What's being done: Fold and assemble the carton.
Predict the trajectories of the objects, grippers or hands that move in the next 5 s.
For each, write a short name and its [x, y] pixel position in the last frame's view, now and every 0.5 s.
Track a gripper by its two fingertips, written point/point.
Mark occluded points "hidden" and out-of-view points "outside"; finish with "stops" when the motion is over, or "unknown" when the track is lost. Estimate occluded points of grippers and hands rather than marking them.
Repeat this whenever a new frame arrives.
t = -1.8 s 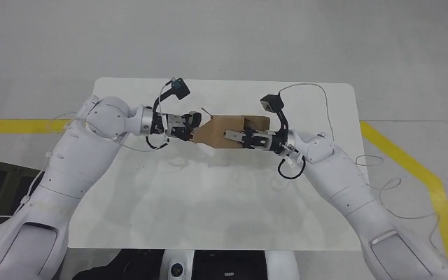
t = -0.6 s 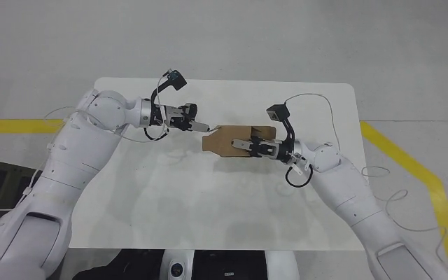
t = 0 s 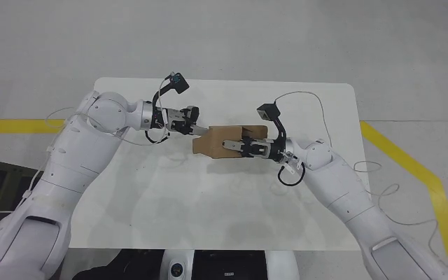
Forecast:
brown cardboard carton: [229, 141] [232, 139] [246, 131] [246, 132] [244, 132] [241, 132] [238, 132] [235, 133] [232, 134] [229, 134] [228, 135]
robot's left gripper: [198, 115]/[210, 134] [198, 116]/[210, 136] [193, 107]/[205, 125] [196, 107]/[213, 131] [193, 103]/[212, 126] [195, 105]/[212, 127] [195, 106]/[210, 128] [197, 108]/[211, 129] [198, 109]/[211, 129] [199, 110]/[211, 130] [201, 113]/[212, 134]
robot's right gripper: [223, 144]/[222, 144] [222, 143]/[222, 142] [240, 131]/[240, 131] [237, 132]/[237, 132] [234, 133]/[234, 133] [228, 134]/[228, 134] [230, 134]/[229, 134] [225, 134]/[225, 134] [219, 136]/[219, 136] stops

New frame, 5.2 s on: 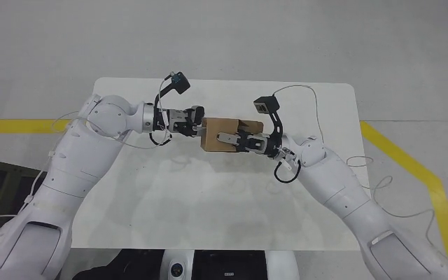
brown cardboard carton: [227, 135] [227, 135] [232, 136] [230, 142] [228, 141] [231, 138] [236, 140] [230, 148] stops
robot's left gripper: [203, 115]/[213, 135] [204, 115]/[213, 136] [202, 117]/[210, 139] [204, 120]/[211, 142] [206, 120]/[212, 143] [203, 118]/[209, 141] [195, 111]/[202, 142] [191, 110]/[199, 152] [195, 122]/[201, 166] [202, 127]/[206, 171] [208, 127]/[213, 169]
robot's right gripper: [217, 136]/[217, 136] [217, 136]/[217, 136] [225, 137]/[224, 137] [221, 144]/[221, 144] [219, 143]/[219, 143] [223, 139]/[223, 139] [228, 139]/[228, 139] [214, 145]/[215, 149] [220, 148]/[223, 152] [232, 150]/[236, 151] [249, 149]/[252, 141]

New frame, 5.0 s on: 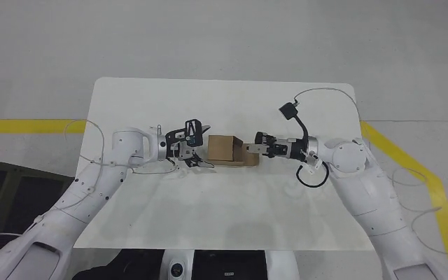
brown cardboard carton: [229, 150] [229, 150] [229, 151] [229, 152] [226, 154] [224, 155] [221, 154] stops
robot's right gripper: [249, 149]/[252, 141] [247, 141]/[249, 139] [244, 166]/[244, 166] [239, 162]/[239, 162] [228, 161]/[228, 161] [221, 158]/[221, 158] [224, 158]/[224, 158] [239, 153]/[239, 153] [232, 154]/[232, 154] [221, 155]/[222, 156] [215, 155]/[215, 155]

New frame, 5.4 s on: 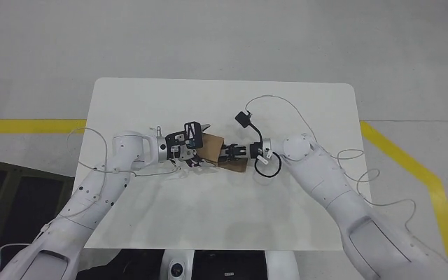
robot's right gripper: [214, 153]/[214, 153] [230, 154]/[230, 154] [245, 165]/[249, 166] [237, 163]/[242, 165] [231, 158]/[235, 159] [228, 156]/[229, 157] [224, 154]/[226, 155] [223, 152]/[226, 153] [222, 151]/[225, 152] [224, 152]/[226, 152] [222, 155]/[224, 155]

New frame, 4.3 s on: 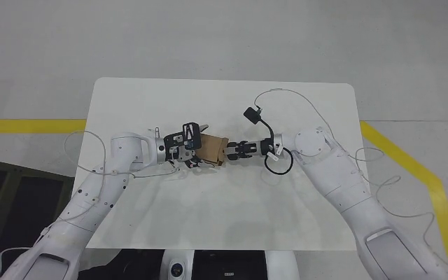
robot's left gripper: [207, 126]/[213, 169] [207, 126]/[213, 169] [207, 127]/[213, 170] [207, 127]/[212, 170] [201, 122]/[208, 165] [185, 101]/[198, 141] [155, 71]/[178, 104] [139, 57]/[166, 87] stops
robot's right gripper: [223, 151]/[226, 152] [224, 153]/[226, 153] [218, 154]/[221, 153] [216, 152]/[221, 152] [227, 154]/[234, 151] [247, 150]/[249, 130] [280, 123]/[296, 94] [296, 108]/[329, 78] stops

